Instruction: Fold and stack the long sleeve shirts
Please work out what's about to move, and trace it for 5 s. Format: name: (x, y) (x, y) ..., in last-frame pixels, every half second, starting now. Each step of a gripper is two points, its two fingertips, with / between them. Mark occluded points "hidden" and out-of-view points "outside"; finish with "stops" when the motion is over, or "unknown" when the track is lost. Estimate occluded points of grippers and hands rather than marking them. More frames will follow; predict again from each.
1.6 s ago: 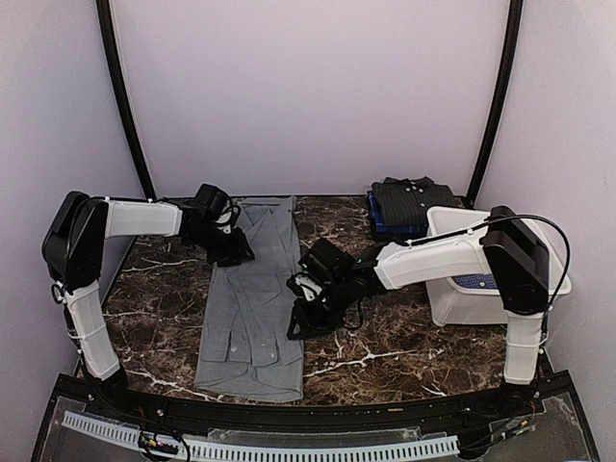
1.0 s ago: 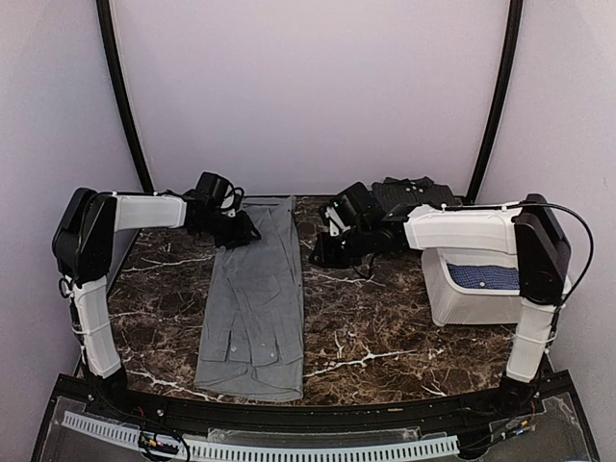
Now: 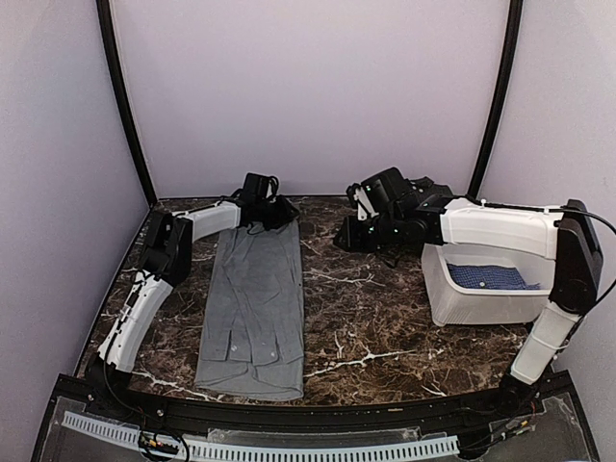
grey long sleeve shirt: (254, 306) (254, 306) (254, 306) (254, 306) (262, 303) (276, 298) stops
robot's left gripper: (292, 219)/(298, 214) (296, 208)/(303, 203) (268, 183)/(276, 177) (235, 246)/(243, 241) (233, 264)/(241, 260) (248, 258)/(256, 254) (239, 255)/(251, 249) (224, 323)/(236, 317) (220, 336)/(232, 330) (220, 346)/(232, 340) (229, 359)/(239, 353)
robot's right gripper: (335, 241)/(341, 242) (333, 241)/(343, 242) (314, 251)/(325, 251) (272, 287)/(278, 287) (278, 300)/(283, 300) (302, 286)/(309, 286) (317, 286)/(325, 286) (334, 325)/(335, 325) (333, 350)/(333, 350) (335, 336)/(344, 335) (343, 342)/(350, 342)

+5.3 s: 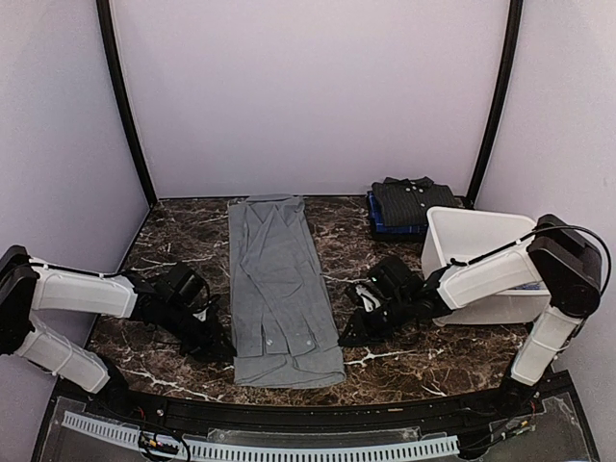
grey long sleeve shirt: (279, 299) (279, 299) (279, 299) (275, 302) (272, 283) (271, 265) (271, 251) (278, 261) (279, 259) stops
robot's left gripper: (226, 359)/(236, 354) (231, 361)/(239, 356) (238, 358)/(238, 357) (229, 356)/(229, 355) (228, 324)/(229, 324) (230, 286)/(230, 286) (236, 285)/(236, 284) (228, 290)/(229, 290) (237, 274)/(238, 273) stops
robot's right gripper: (340, 343)/(346, 343) (336, 344)/(341, 344) (338, 346)/(338, 346) (332, 345)/(332, 345) (318, 303)/(318, 303) (306, 264)/(306, 264) (307, 271)/(307, 271) (319, 287)/(319, 287) (319, 281)/(319, 281) (319, 276)/(319, 276) (319, 269)/(319, 269)

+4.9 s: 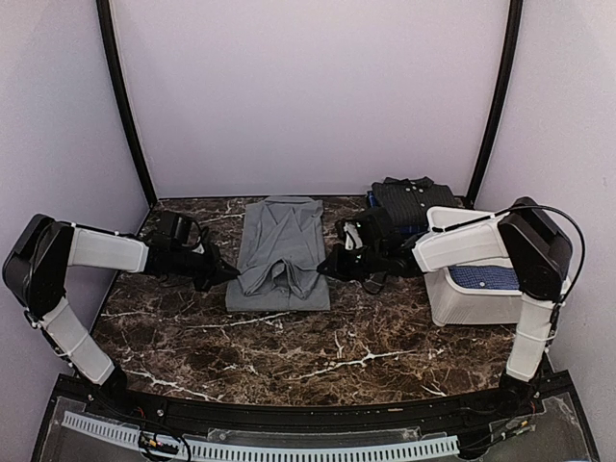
robot's left gripper: (238, 274)/(238, 273) (236, 285)/(245, 273) (216, 261)/(233, 245) (244, 268)/(249, 264) (249, 262)/(252, 259) (238, 250)/(248, 244) (244, 295)/(252, 291) (243, 309)/(250, 305) (243, 309)/(250, 305) (241, 309)/(248, 305) (232, 305)/(239, 301)
robot's right gripper: (318, 269)/(318, 269) (317, 267)/(328, 270) (326, 247)/(338, 248) (298, 255)/(305, 255) (305, 261)/(312, 261) (305, 256)/(314, 255) (272, 277)/(281, 275) (281, 304)/(289, 301) (308, 306)/(316, 305) (320, 307)/(327, 306) (329, 310)/(336, 309)

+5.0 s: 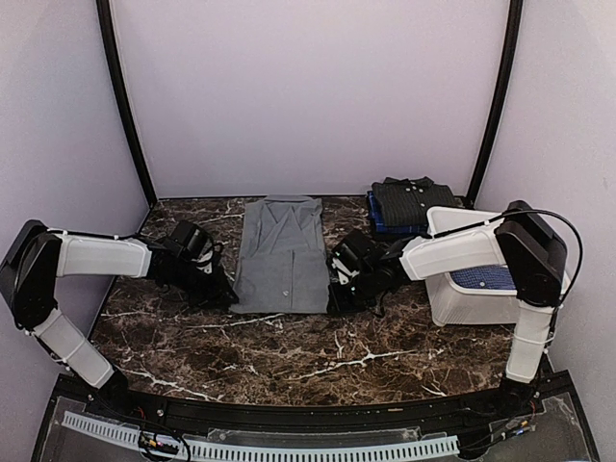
grey long sleeve shirt: (281, 257) (281, 257) (281, 257) (281, 257) (281, 257) (281, 257) (281, 257) (281, 257) (281, 257) (281, 257) (281, 270)
robot's left gripper: (231, 304)/(238, 301) (227, 310)/(235, 307) (225, 312)/(231, 310) (224, 312)/(231, 310) (225, 311)/(233, 309) (227, 313)/(235, 312) (227, 312)/(235, 311) (226, 312)/(234, 310) (228, 311)/(234, 310) (233, 310)/(233, 310) (230, 323)/(230, 323)
robot's right gripper: (329, 310)/(336, 309) (328, 313)/(335, 311) (329, 313)/(336, 311) (328, 311)/(335, 309) (325, 316)/(331, 314) (324, 316)/(330, 314) (327, 312)/(335, 310) (326, 313)/(333, 311) (323, 315)/(329, 313) (326, 312)/(326, 312) (331, 325)/(331, 325)

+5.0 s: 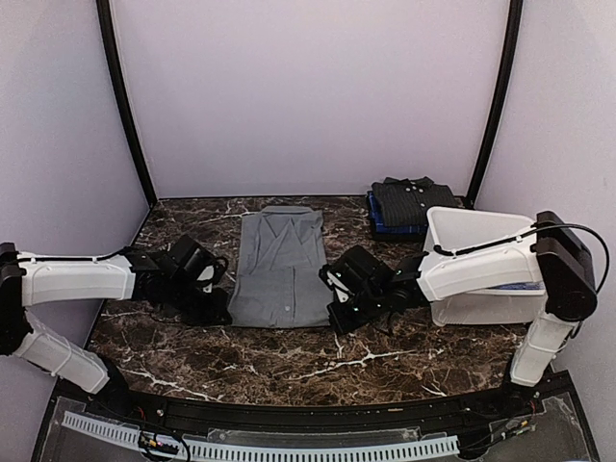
grey long sleeve shirt: (281, 270) (278, 271) (282, 256) (286, 274) (286, 300) (288, 288) (292, 288) (296, 289) (296, 289) (296, 291) (296, 303)
robot's left gripper: (231, 322)/(231, 322) (225, 310)/(226, 310) (247, 248)/(248, 248) (254, 277)/(255, 277) (244, 266)/(244, 266) (248, 245)/(248, 245) (259, 262)/(259, 262) (262, 269)/(262, 268) (262, 269)/(262, 268) (262, 269)/(262, 269) (253, 290)/(253, 290)
robot's right gripper: (331, 323)/(331, 323) (323, 312)/(323, 312) (301, 236)/(301, 236) (318, 277)/(318, 277) (327, 274)/(327, 274) (330, 261)/(330, 261) (333, 266)/(339, 265) (342, 253)/(344, 253) (349, 265)/(349, 265) (337, 265)/(342, 265) (328, 274)/(336, 273)

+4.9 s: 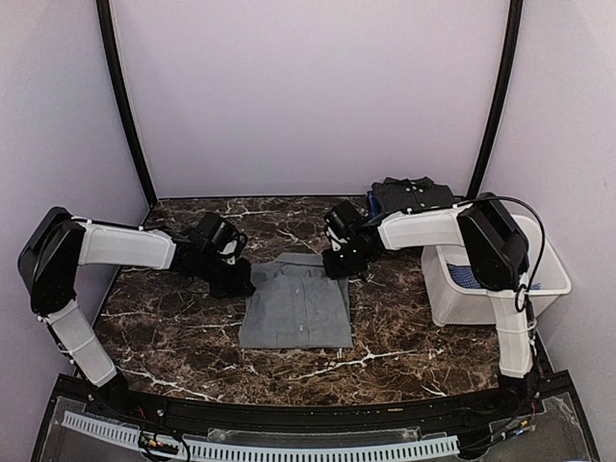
grey long sleeve shirt: (296, 303) (295, 305) (295, 305) (295, 305) (295, 304) (297, 296) (300, 278) (300, 266) (306, 256) (307, 253) (306, 272)
robot's left gripper: (254, 291)/(254, 291) (251, 285)/(251, 285) (251, 284)/(251, 284) (252, 284)/(252, 284) (253, 284)/(254, 283) (254, 274)/(254, 274) (257, 246)/(257, 246) (261, 226)/(261, 226) (268, 216)/(269, 216) (275, 224)/(276, 224) (279, 245)/(280, 244)
robot's right gripper: (327, 273)/(335, 272) (331, 252)/(341, 251) (330, 283)/(339, 282) (329, 290)/(338, 289) (333, 287)/(333, 287) (339, 269)/(339, 269) (345, 248)/(345, 248) (348, 242)/(348, 242) (351, 227)/(351, 227) (349, 234)/(349, 234) (343, 243)/(343, 243)

